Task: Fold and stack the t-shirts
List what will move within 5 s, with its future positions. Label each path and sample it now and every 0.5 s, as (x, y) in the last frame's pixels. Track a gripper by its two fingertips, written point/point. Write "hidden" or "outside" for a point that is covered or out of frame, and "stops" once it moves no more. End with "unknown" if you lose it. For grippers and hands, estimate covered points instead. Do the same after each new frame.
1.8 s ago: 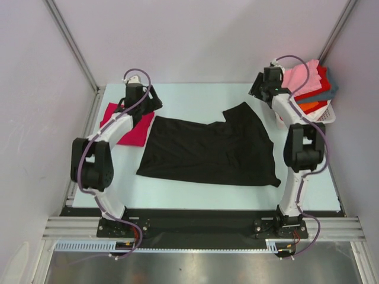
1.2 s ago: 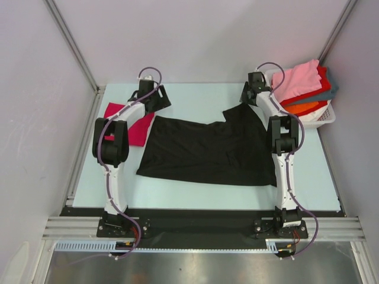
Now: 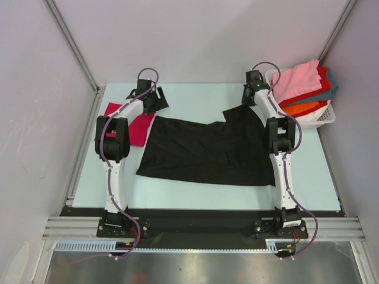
robot's left gripper: (156, 112)/(168, 106) (155, 112)/(166, 107) (155, 114)/(164, 112) (157, 115)/(159, 115) (157, 115)/(157, 115) (157, 117)/(157, 117) (155, 112)/(155, 112) (152, 113)/(152, 113) (150, 119)/(150, 119) (150, 122)/(150, 122) (147, 125)/(147, 125)
robot's right gripper: (246, 105)/(247, 105) (249, 105)/(249, 105) (253, 105)/(253, 105) (253, 107)/(253, 107) (256, 103)/(256, 103) (257, 107)/(257, 107) (260, 104)/(260, 104) (263, 110)/(263, 110) (263, 120)/(263, 120) (266, 126)/(266, 126) (264, 134)/(264, 134)

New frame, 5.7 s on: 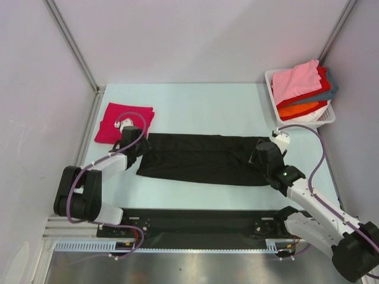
robot's left gripper: (142, 148)/(149, 144) (159, 129)/(168, 126) (204, 132)/(212, 131) (207, 138)/(215, 137) (208, 139)/(216, 138) (228, 133)/(236, 132) (234, 139)/(242, 138) (235, 140)/(242, 139) (237, 136)/(245, 136) (230, 129)/(239, 130) (205, 115)/(216, 116)
robot's right gripper: (254, 154)/(267, 159) (247, 143)/(259, 147) (235, 140)/(245, 144) (225, 148)/(232, 150) (237, 143)/(245, 147) (238, 150)/(244, 154) (234, 165)/(241, 168) (244, 161)/(249, 164) (249, 167)/(257, 173) (261, 171)/(268, 181) (260, 177)/(268, 190)

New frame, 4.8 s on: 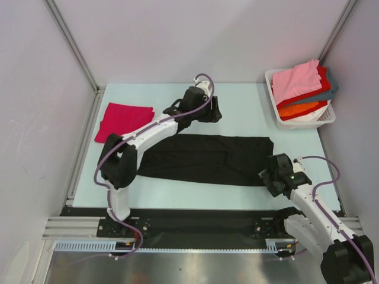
black t-shirt: (210, 159) (208, 158) (207, 157) (202, 146) (198, 138) (198, 138) (198, 138) (198, 138) (206, 144) (214, 152) (214, 154)
robot's left gripper: (211, 116)/(221, 117) (193, 131)/(203, 131) (182, 141)/(193, 142) (169, 150)/(180, 150) (162, 161)/(173, 161) (166, 172)/(178, 174) (173, 176)/(181, 180) (180, 177)/(180, 177) (195, 188)/(195, 188) (224, 197)/(230, 201) (195, 163)/(205, 166)
robot's right gripper: (261, 177)/(269, 187) (258, 171)/(267, 184) (261, 161)/(266, 171) (250, 134)/(256, 141) (235, 101)/(246, 110) (245, 116)/(257, 125) (244, 116)/(253, 123) (241, 109)/(249, 116) (247, 111)/(248, 112) (251, 111)/(252, 112) (250, 110)/(252, 111)

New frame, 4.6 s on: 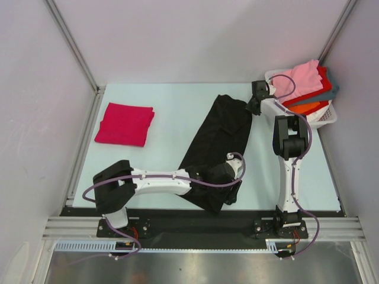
robot's left gripper: (225, 193)/(235, 199) (183, 166)/(194, 167) (173, 175)/(178, 175) (180, 178)/(180, 178) (179, 186)/(179, 186) (187, 183)/(187, 183) (188, 181)/(188, 181) (185, 182)/(185, 182) (184, 182)/(184, 182) (184, 181)/(187, 181) (178, 184)/(183, 183)
robot's right gripper: (251, 110)/(252, 111) (250, 110)/(252, 111) (250, 109)/(252, 111) (244, 106)/(247, 107) (226, 100)/(229, 101) (231, 93)/(236, 96) (233, 93)/(241, 98) (234, 97)/(240, 100) (236, 97)/(236, 97) (233, 100)/(242, 105) (234, 138)/(244, 142)

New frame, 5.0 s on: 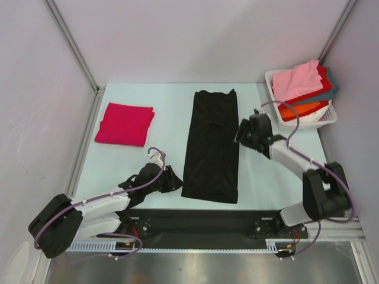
robot's left gripper: (178, 184)/(183, 183) (177, 187)/(182, 186) (176, 179)/(182, 179) (175, 180)/(181, 180) (175, 180)/(181, 180) (175, 181)/(181, 181) (176, 181)/(181, 181) (175, 185)/(181, 185) (180, 189)/(185, 189) (184, 191)/(184, 191) (181, 191)/(186, 191)
robot's right gripper: (234, 138)/(244, 142) (230, 183)/(239, 185) (225, 188)/(236, 188) (219, 185)/(226, 184) (218, 190)/(222, 189) (219, 193)/(219, 193) (212, 197)/(213, 197) (216, 193)/(224, 193) (232, 201)/(239, 202) (232, 201)/(232, 201) (232, 200)/(232, 200)

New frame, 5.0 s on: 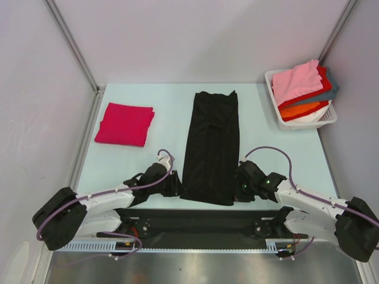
black t-shirt: (212, 149) (213, 148) (214, 133) (214, 129) (214, 127) (214, 127) (214, 127) (214, 127) (213, 128) (211, 132) (210, 133)
robot's left gripper: (181, 191)/(186, 191) (185, 190)/(185, 190) (194, 147)/(194, 147) (193, 132)/(193, 132) (195, 126)/(195, 126) (183, 133)/(197, 127) (181, 148)/(191, 144) (186, 151)/(191, 149) (188, 154)/(188, 154) (182, 163)/(187, 162) (184, 167)/(187, 166)
robot's right gripper: (232, 200)/(232, 200) (232, 195)/(232, 195) (235, 151)/(235, 151) (239, 133)/(239, 133) (240, 127)/(240, 127) (235, 129)/(246, 135) (235, 152)/(242, 155) (236, 156)/(240, 158) (237, 158)/(237, 158) (237, 163)/(237, 163) (237, 163)/(237, 163)

